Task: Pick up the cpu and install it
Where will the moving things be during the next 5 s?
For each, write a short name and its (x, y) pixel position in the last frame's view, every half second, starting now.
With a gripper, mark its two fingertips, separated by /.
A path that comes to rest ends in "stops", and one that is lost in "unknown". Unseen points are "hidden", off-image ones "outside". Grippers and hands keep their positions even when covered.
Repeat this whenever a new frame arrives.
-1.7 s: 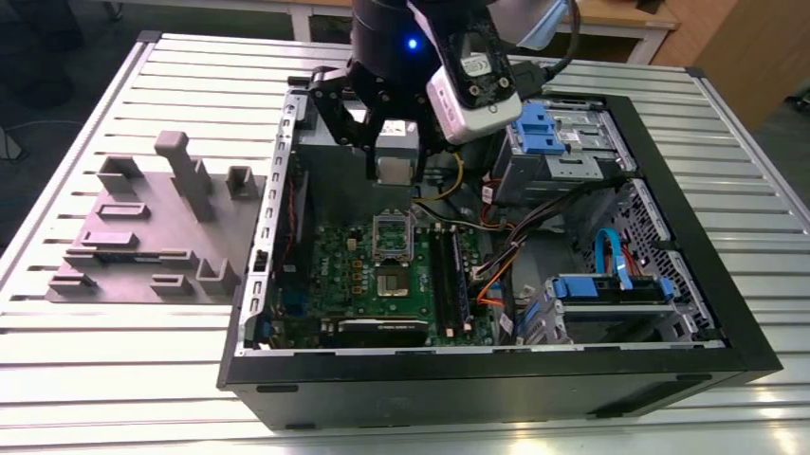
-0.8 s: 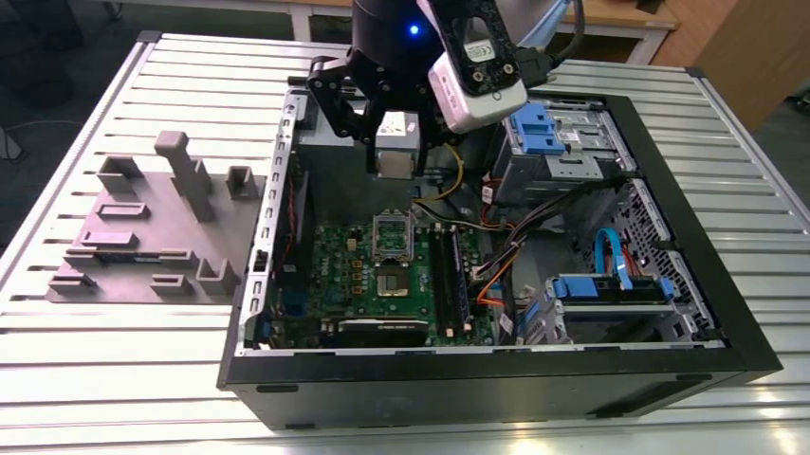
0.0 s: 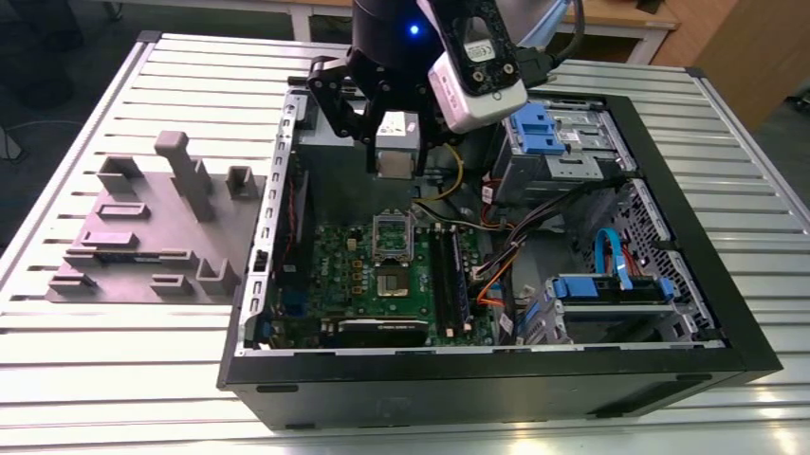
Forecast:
square silver CPU: (395, 164) (397, 168) (399, 171) (400, 173) (400, 174) (401, 175) (401, 177) (401, 179) (401, 181) stops
gripper: (418, 170)/(376, 167) (420, 172)/(379, 170) (420, 177)/(379, 176) (419, 178)/(379, 176) (420, 178)/(380, 177) (423, 180)/(383, 179) (423, 183)/(383, 181) (423, 183)/(383, 182) (423, 186)/(383, 184) stops

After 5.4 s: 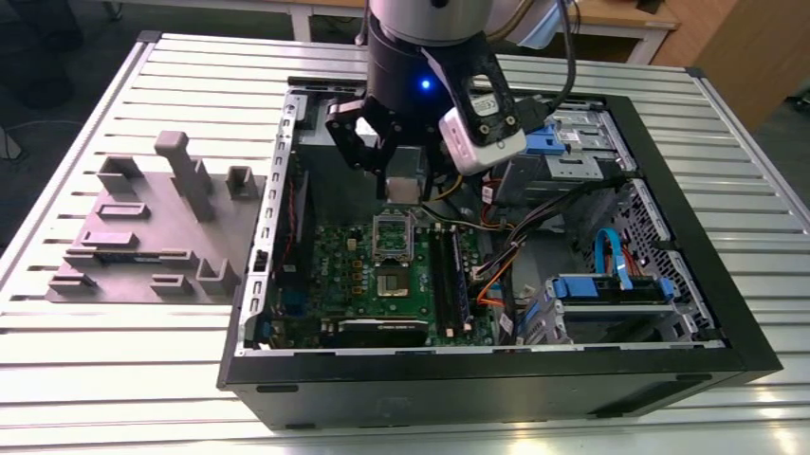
square silver CPU: (402, 190) (403, 191) (404, 192) (404, 193) (405, 195) (406, 201) (406, 207) (406, 213) (406, 218) stops
gripper: (424, 195)/(386, 194) (424, 196)/(386, 194) (424, 196)/(386, 195) (424, 197)/(386, 195) (425, 199)/(387, 198) (427, 205)/(390, 204) (427, 211)/(390, 210) (427, 218)/(391, 217) (427, 223)/(391, 222) stops

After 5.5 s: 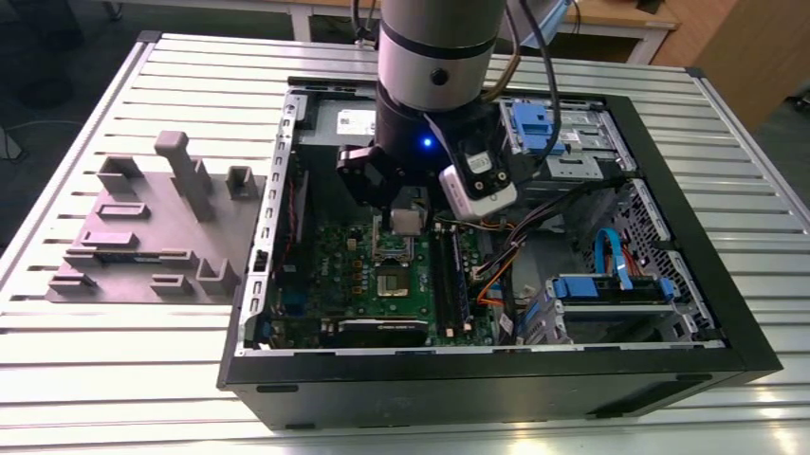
square silver CPU: (406, 221) (406, 224) (406, 226) (405, 229) (405, 231) (404, 233) (404, 236) (403, 238) stops
gripper: (426, 226)/(391, 225) (426, 228)/(391, 228) (426, 231)/(391, 230) (425, 233)/(391, 233) (425, 236)/(391, 235) (424, 238)/(390, 237) (424, 240)/(390, 239) stops

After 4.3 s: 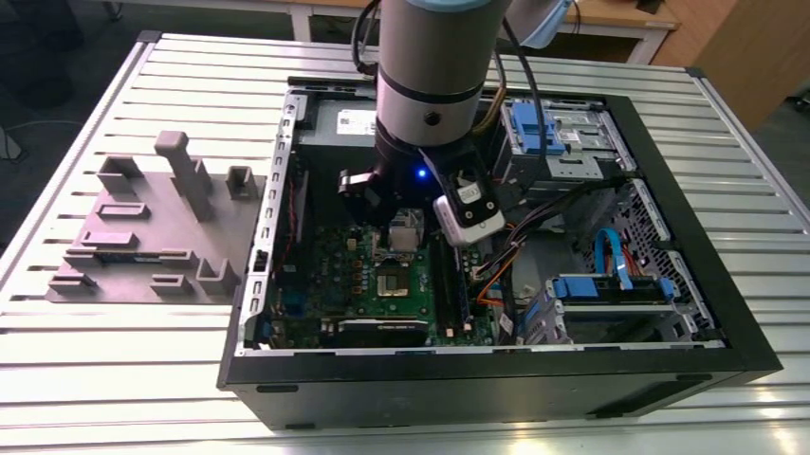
square silver CPU: (402, 239) (402, 241) (402, 245) (402, 250) (401, 253) (401, 255) (401, 257) (401, 257) (401, 259) stops
gripper: (423, 243)/(390, 243) (423, 245)/(390, 244) (422, 248)/(390, 248) (422, 253)/(390, 253) (422, 257)/(389, 257) (421, 260)/(389, 260) (421, 260)/(389, 260) (421, 261)/(389, 260) (421, 261)/(389, 261) (421, 267)/(389, 267) (420, 272)/(388, 272)

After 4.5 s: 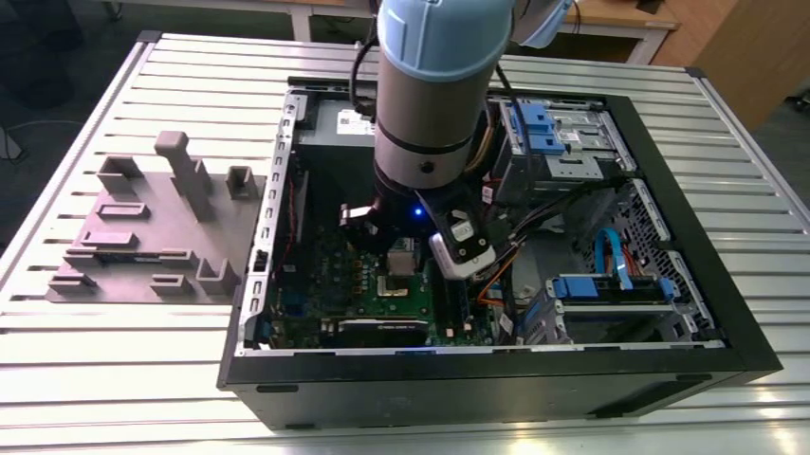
square silver CPU: (401, 263) (400, 265) (399, 268) (397, 270) (396, 272) (395, 274) (395, 276) stops
gripper: (421, 267)/(389, 267) (420, 272)/(388, 272) (417, 275)/(386, 276) (417, 276)/(385, 276) (417, 276)/(385, 276) (416, 276)/(385, 277) (414, 278)/(383, 279) (413, 281)/(382, 282) stops

